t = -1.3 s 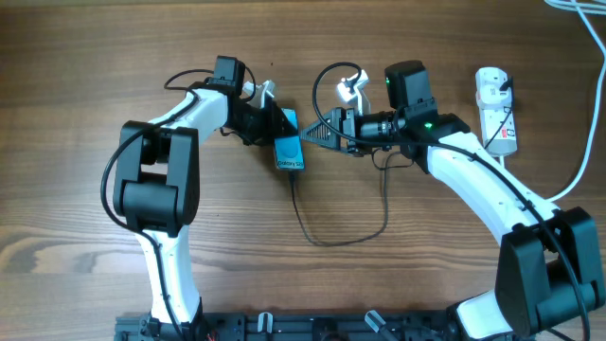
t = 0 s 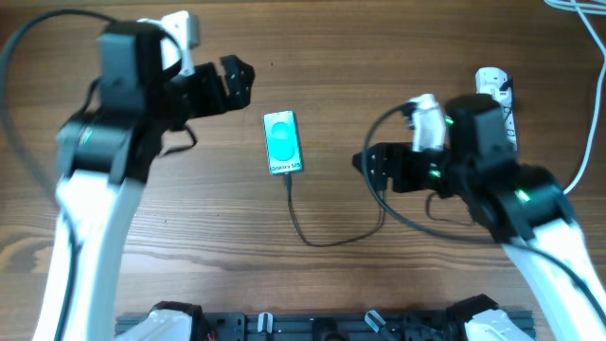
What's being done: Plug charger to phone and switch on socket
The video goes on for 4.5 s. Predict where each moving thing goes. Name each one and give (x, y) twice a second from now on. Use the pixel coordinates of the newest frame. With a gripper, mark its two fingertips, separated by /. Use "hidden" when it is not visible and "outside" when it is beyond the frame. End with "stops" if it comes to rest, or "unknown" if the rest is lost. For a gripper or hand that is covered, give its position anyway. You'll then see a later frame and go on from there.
robot's left gripper: (203, 82)/(252, 74) (186, 82)/(240, 77) (185, 82)/(239, 77) (185, 82)/(239, 77) (185, 82)/(239, 77) (180, 96)/(234, 89) (160, 137)/(210, 138) (159, 171)/(210, 172) (166, 180)/(215, 181) (166, 180)/(215, 181)
robot's right gripper: (356, 160)/(390, 157) (395, 172)/(441, 177) (442, 160)/(492, 157) (418, 182)/(465, 172) stops

